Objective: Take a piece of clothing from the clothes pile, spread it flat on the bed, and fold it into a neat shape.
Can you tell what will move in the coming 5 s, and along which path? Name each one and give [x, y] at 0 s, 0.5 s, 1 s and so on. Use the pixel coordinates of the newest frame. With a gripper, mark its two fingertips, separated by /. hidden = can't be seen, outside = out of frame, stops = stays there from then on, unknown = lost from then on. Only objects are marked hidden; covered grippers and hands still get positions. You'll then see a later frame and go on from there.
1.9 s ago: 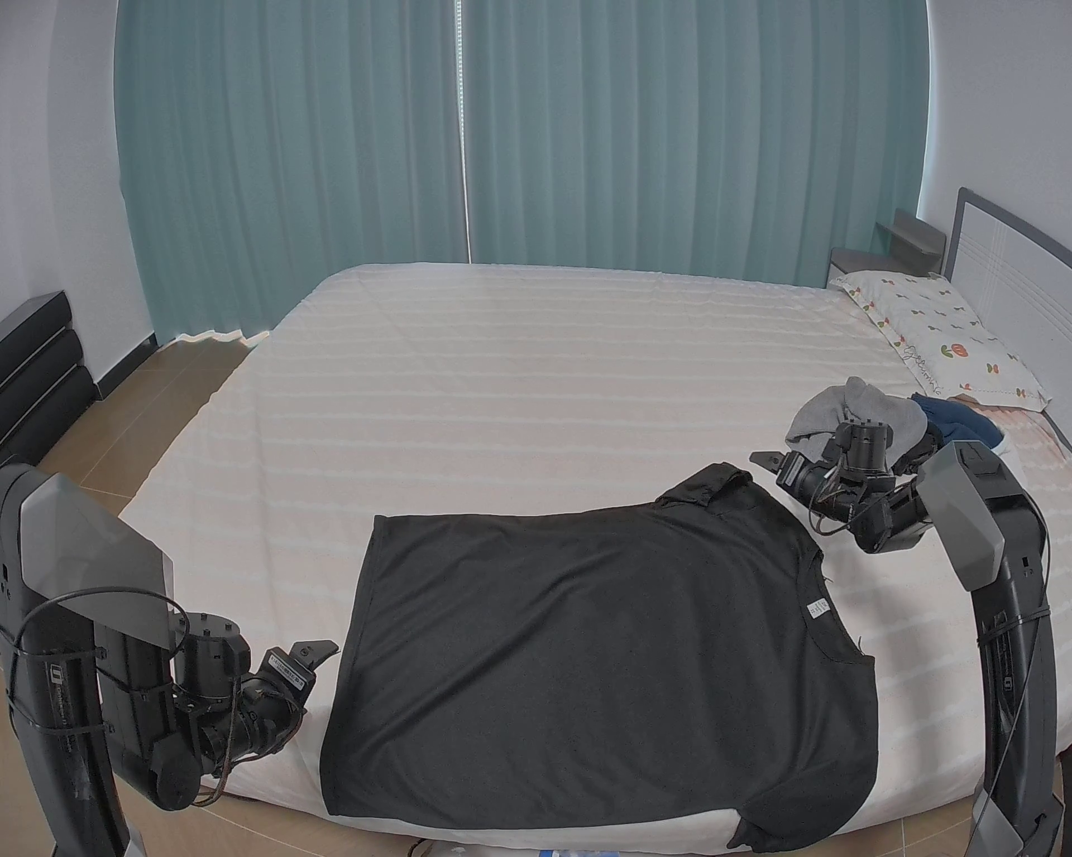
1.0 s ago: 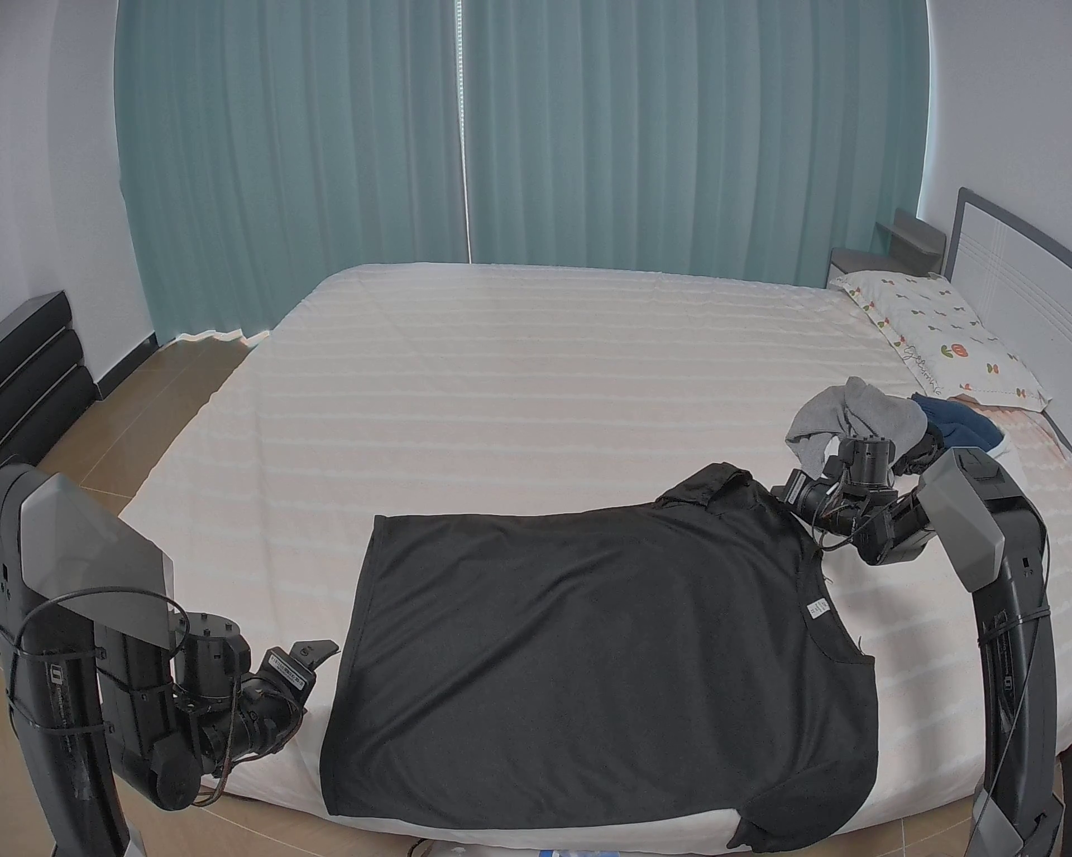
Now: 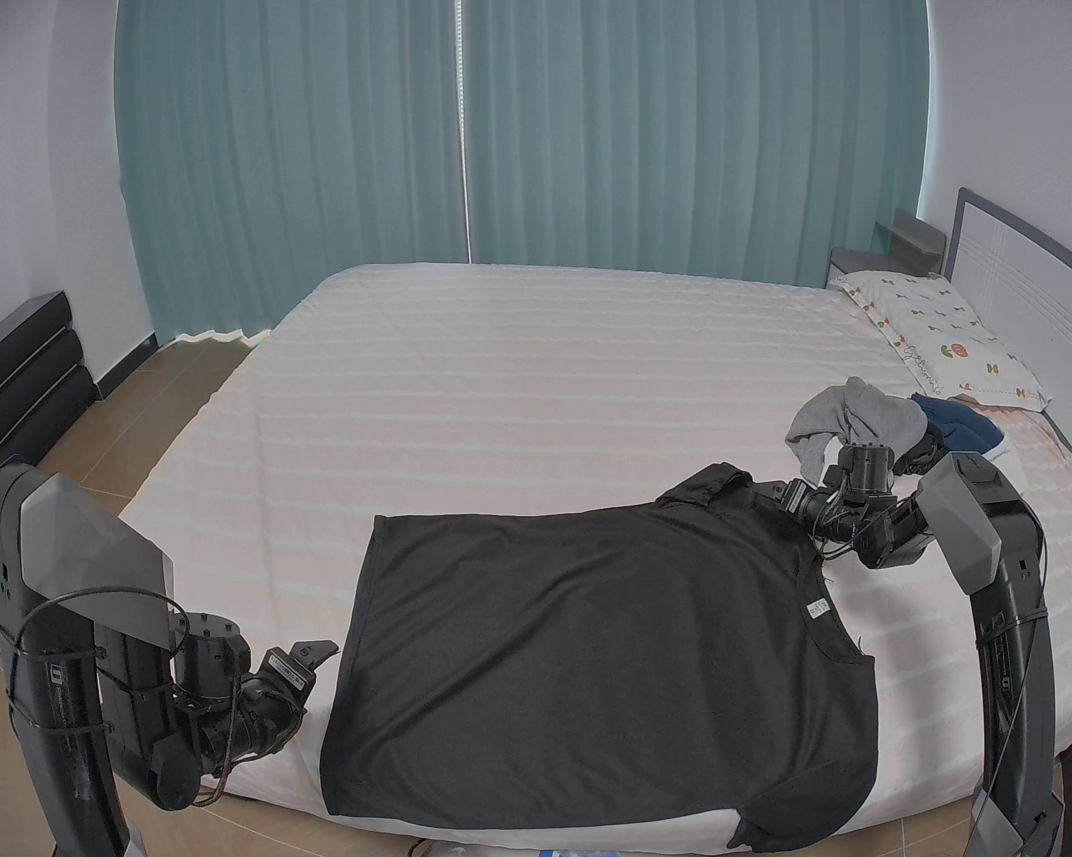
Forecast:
black T-shirt: [608, 666] [608, 666] [608, 665] [608, 665] [608, 665] [608, 657] [607, 637] [605, 615] [594, 606] [576, 606] [576, 609]
robot's left gripper: [303, 709]/[334, 649] [303, 708]/[334, 649] [303, 708]/[334, 649] [303, 708]/[334, 649] [304, 711]/[335, 652] [305, 722]/[337, 662] [306, 721]/[337, 661] [305, 720]/[336, 659] [309, 713]/[343, 656] [302, 679]/[345, 635] [281, 710]/[335, 696]
robot's right gripper: [756, 483]/[792, 510] [773, 487]/[775, 489] [785, 480]/[787, 481] [785, 483]/[787, 485] [780, 480]/[817, 511] [812, 532]/[847, 565] [830, 591]/[860, 631] [836, 602]/[860, 647] [835, 609]/[859, 654] [815, 602]/[843, 644] [809, 627]/[839, 668]

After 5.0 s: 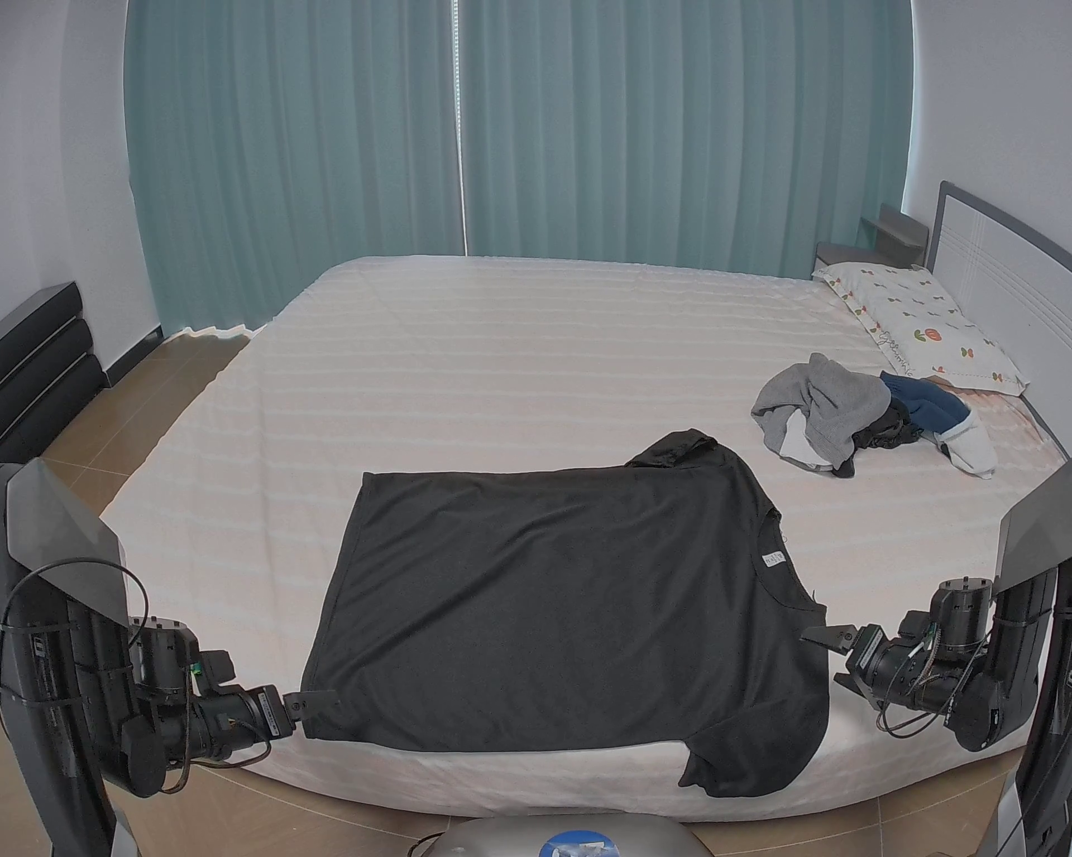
robot's left gripper: [281, 710]/[335, 696] [290, 712]/[344, 703] [307, 712]/[362, 706] [308, 718]/[366, 717] [329, 723]/[332, 722] [325, 717]/[328, 716] [321, 708]/[324, 707] stops
robot's right gripper: [809, 627]/[839, 668] [798, 655]/[828, 695] [794, 664]/[826, 704] [794, 664]/[826, 704] [794, 664]/[826, 704] [799, 657]/[831, 696] [806, 632]/[840, 669] [804, 640]/[816, 650] [800, 604]/[802, 606] [797, 594]/[807, 603] [796, 633]/[830, 654]

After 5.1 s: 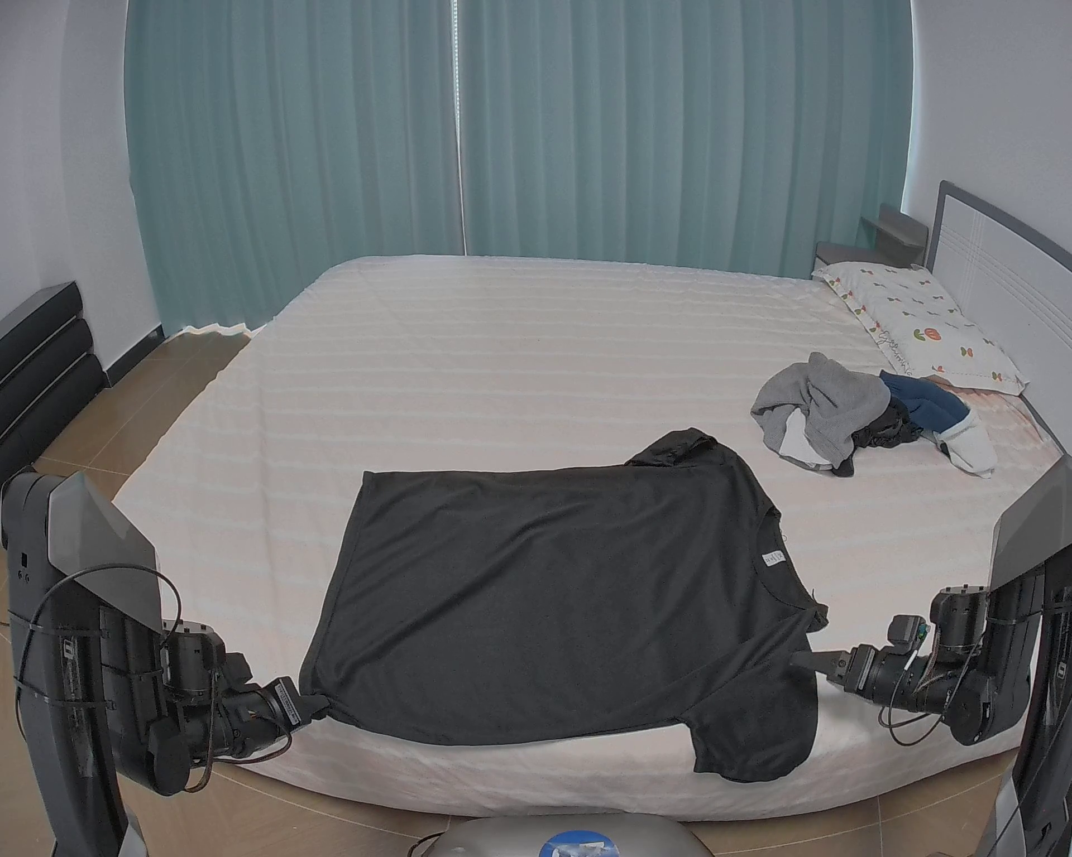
black T-shirt: [574, 604] [574, 604] [574, 604] [576, 604] [576, 603] [578, 607] [580, 614] [582, 621] [583, 636] [583, 652] [583, 629]
robot's left gripper: [323, 705]/[326, 703] [323, 705]/[326, 703] [323, 705]/[326, 704] [323, 705]/[326, 703] [322, 708]/[324, 706] [315, 707]/[318, 706] [314, 718]/[317, 717] [299, 714]/[302, 713] [291, 744]/[295, 744] [280, 755]/[284, 755] [276, 728]/[280, 727]
robot's right gripper: [796, 651]/[830, 669] [779, 694]/[817, 706] [777, 696]/[815, 707] [801, 706]/[803, 706] [815, 701]/[818, 702] [821, 716]/[823, 717] [838, 746]/[841, 747] [844, 758]/[847, 758] [850, 769]/[853, 768] [857, 781]/[860, 780] [866, 743]/[869, 742]

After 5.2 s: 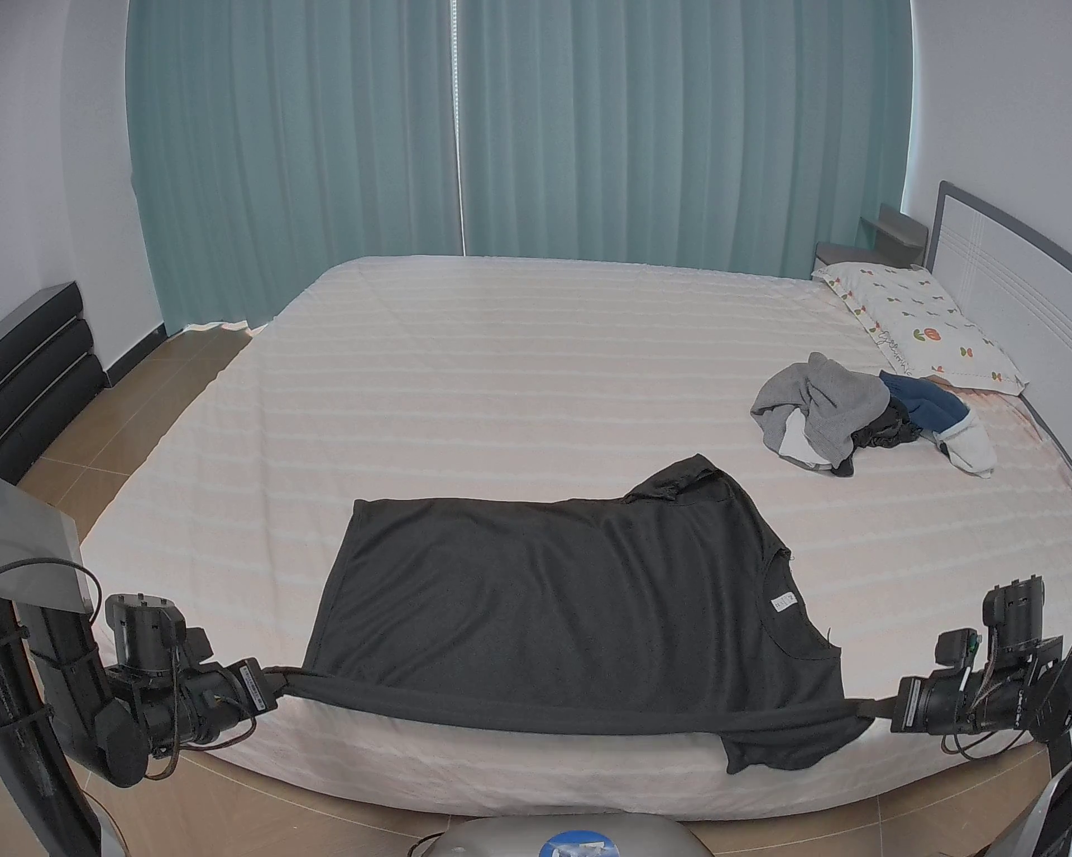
black T-shirt: [583, 614] [578, 606] [576, 604] [574, 602] [574, 601] [574, 601] [574, 601] [576, 620] [577, 640] stops
robot's left gripper: [277, 683]/[280, 682] [287, 643]/[290, 640] [306, 622]/[309, 619] [309, 613]/[312, 611] [318, 605]/[321, 602] [322, 611]/[334, 597] [306, 623]/[340, 572] [281, 612]/[299, 548] [283, 607]/[301, 542] [302, 650]/[342, 598] [324, 687]/[378, 647]
robot's right gripper: [864, 704]/[867, 705] [848, 635]/[850, 635] [833, 608]/[836, 609] [823, 601]/[826, 602] [808, 600]/[810, 601] [788, 606]/[814, 620] [799, 578]/[824, 621] [815, 568]/[829, 623] [810, 580]/[826, 635] [807, 587]/[825, 640] [801, 597]/[821, 647]

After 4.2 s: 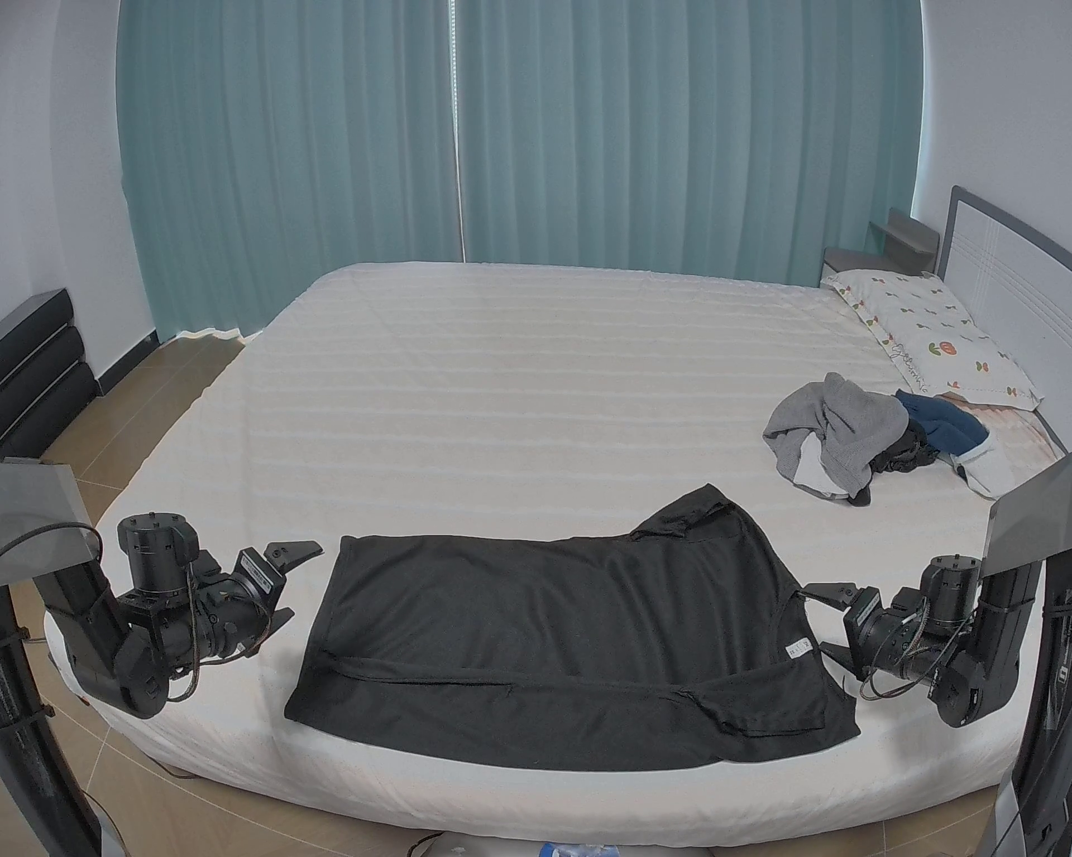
robot's left gripper: [289, 611]/[317, 551] [315, 674]/[360, 627] [329, 683]/[383, 644] [330, 652]/[378, 605] [317, 634]/[357, 580] [300, 631]/[337, 576] [306, 631]/[348, 585] [317, 632]/[335, 615] [310, 632]/[313, 629] [311, 637]/[314, 635] [312, 640]/[315, 638]
robot's right gripper: [809, 583]/[825, 637] [803, 593]/[823, 644] [801, 598]/[821, 648] [800, 599]/[821, 649] [799, 603]/[821, 652] [799, 604]/[821, 652] [799, 604]/[821, 652] [798, 604]/[821, 652] [797, 598]/[820, 646] [782, 608]/[817, 644] [781, 620]/[819, 649]

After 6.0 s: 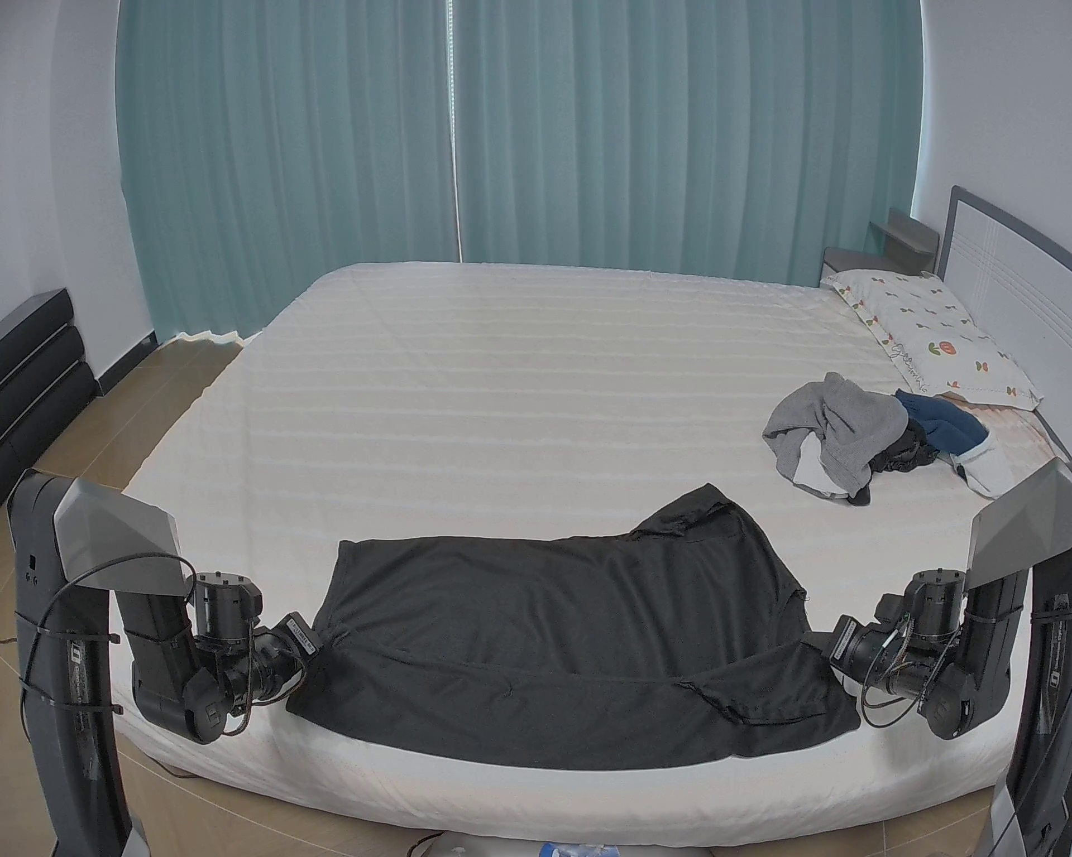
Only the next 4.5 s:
robot's left gripper: [313, 640]/[315, 638] [312, 641]/[316, 638] [290, 653]/[334, 613] [282, 602]/[323, 554] [319, 542]/[358, 496] [333, 558]/[374, 520] [347, 547]/[360, 535] [338, 513]/[340, 511] [335, 521]/[338, 518] [337, 533]/[340, 531]
robot's right gripper: [809, 630]/[811, 631] [802, 629]/[805, 631] [795, 596]/[823, 640] [802, 586]/[823, 636] [798, 591]/[820, 640] [798, 592]/[820, 642] [798, 591]/[820, 641] [798, 592]/[820, 641] [793, 565]/[817, 613] [759, 514]/[798, 547]

